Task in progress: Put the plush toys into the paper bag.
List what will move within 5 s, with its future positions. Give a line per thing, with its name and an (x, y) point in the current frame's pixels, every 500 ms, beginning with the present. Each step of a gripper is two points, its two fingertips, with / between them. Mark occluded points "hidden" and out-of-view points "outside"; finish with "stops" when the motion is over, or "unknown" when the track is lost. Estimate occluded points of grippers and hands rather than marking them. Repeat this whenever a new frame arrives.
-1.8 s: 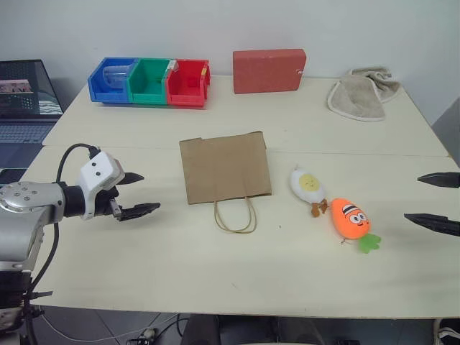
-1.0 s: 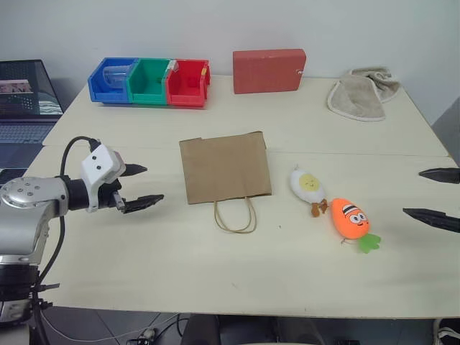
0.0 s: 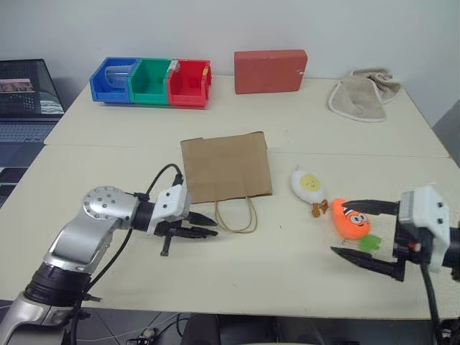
brown paper bag: (226, 170) (226, 170) (226, 170) (226, 170) (228, 167) (229, 164) (228, 162) (228, 161) (229, 162) (229, 160) (228, 154)
left gripper: (218, 224)/(218, 234) (213, 213)/(213, 239) (237, 216)/(238, 234) (247, 214)/(249, 222) (254, 196)/(255, 200) (259, 180)/(259, 183) (259, 172)/(259, 176) (261, 167)/(261, 170) (263, 161)/(263, 164) (260, 144)/(260, 147) (261, 101)/(262, 104)
right gripper: (341, 205)/(330, 247) (330, 210)/(318, 252) (327, 210)/(314, 252) (319, 211)/(304, 251) (285, 204)/(275, 224) (258, 192)/(256, 194) (256, 186)/(254, 188) (251, 180)/(250, 183) (244, 179)/(242, 182) (238, 182)/(236, 185) (241, 181)/(238, 185)

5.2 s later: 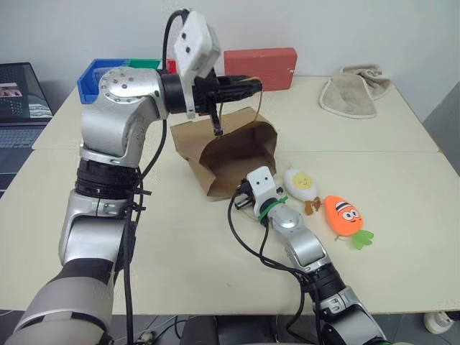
brown paper bag: (227, 152) (226, 155) (230, 156) (235, 157) (233, 157) (234, 156) (237, 157) (240, 160) stops
fried egg plush toy: (308, 189) (308, 189) (308, 189) (307, 189) (303, 186) (293, 186) (269, 181) (249, 169) stops
left gripper: (262, 83)/(262, 87) (262, 118)/(263, 121) (266, 132)/(267, 135) (267, 141)/(268, 144) (267, 141)/(268, 143) (270, 139)/(271, 142) (277, 136)/(278, 140) (283, 135)/(284, 138) (286, 134)/(286, 138) (283, 133)/(284, 137) (279, 130)/(279, 134)
right gripper: (242, 181)/(239, 185) (242, 175)/(239, 178) (276, 159)/(260, 179) (317, 175)/(300, 200) (314, 190)/(306, 203) (309, 191)/(306, 196) (286, 182)/(284, 188) (260, 169)/(253, 177) (267, 160)/(252, 181) (308, 167)/(290, 202) (361, 223)/(346, 250)

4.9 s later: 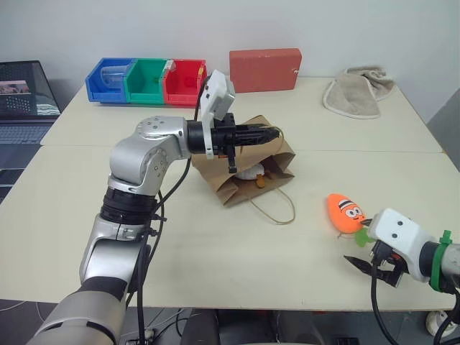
brown paper bag: (243, 161) (242, 159) (242, 157) (241, 156) (240, 156) (239, 152) (241, 158) (241, 158) (241, 158) (244, 156) (257, 149)
fried egg plush toy: (249, 170) (249, 169) (248, 167) (247, 166) (245, 164) (243, 159) (243, 160) (243, 160) (243, 160) (247, 160) (260, 157)
orange carrot plush toy: (351, 222) (349, 215) (303, 193) (267, 174) (248, 168) (240, 166) (235, 172) (235, 172) (234, 172) (236, 169) (244, 158)
left gripper: (279, 131)/(280, 134) (277, 127)/(278, 131) (278, 119)/(279, 122) (280, 114)/(280, 118) (284, 115)/(285, 119) (285, 113)/(285, 116) (284, 113)/(285, 116) (284, 113)/(285, 116) (284, 113)/(285, 116) (280, 111)/(281, 114) (280, 91)/(280, 94)
right gripper: (361, 222)/(344, 256) (360, 224)/(356, 228) (316, 196)/(315, 202) (282, 175)/(282, 182) (259, 166)/(258, 174) (253, 151)/(243, 176) (265, 158)/(251, 186) (283, 174)/(265, 197) (300, 190)/(278, 208) (295, 189)/(285, 197) (305, 174)/(304, 176)

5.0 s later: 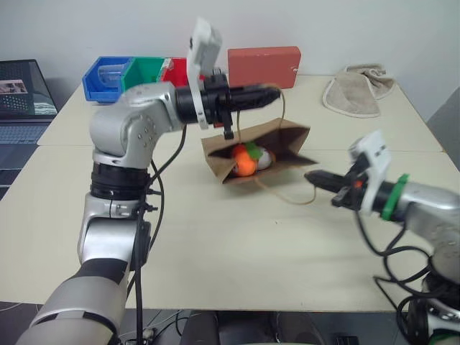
brown paper bag: (257, 149) (267, 149) (270, 148) (254, 143) (240, 139) (240, 139) (240, 139) (240, 139) (244, 139) (247, 140) (256, 140)
orange carrot plush toy: (244, 158) (252, 153) (254, 149) (241, 148) (230, 147) (230, 147) (230, 147) (230, 147) (234, 147) (236, 147) hidden
left gripper: (280, 91)/(280, 94) (290, 86)/(291, 89) (290, 84)/(292, 88) (256, 80)/(266, 91) (229, 83)/(244, 98) (228, 88)/(233, 92) (209, 113)/(220, 123) (211, 131)/(230, 143) (216, 143)/(236, 155) (222, 141)/(245, 151) (232, 142)/(240, 145)
right gripper: (305, 174)/(304, 176) (319, 155)/(317, 157) (332, 135)/(328, 139) (353, 125)/(335, 140) (368, 117)/(339, 141) (360, 126)/(332, 150) (345, 132)/(321, 162) (323, 144)/(303, 181) (315, 151)/(299, 192) (308, 153)/(294, 195) (309, 150)/(292, 191)

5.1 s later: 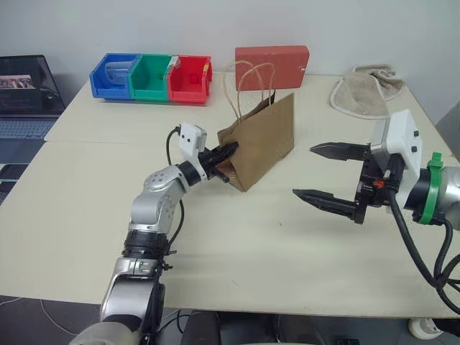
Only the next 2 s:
brown paper bag: (258, 140) (277, 159) (300, 185) stops
left gripper: (234, 142)/(239, 144) (249, 154)/(253, 157) (267, 171)/(270, 174) (247, 161)/(250, 178) (221, 156)/(226, 178)
right gripper: (310, 149)/(292, 190) (331, 164)/(310, 206) (356, 186)/(333, 230) (358, 182)/(335, 226) (368, 175)/(345, 218)

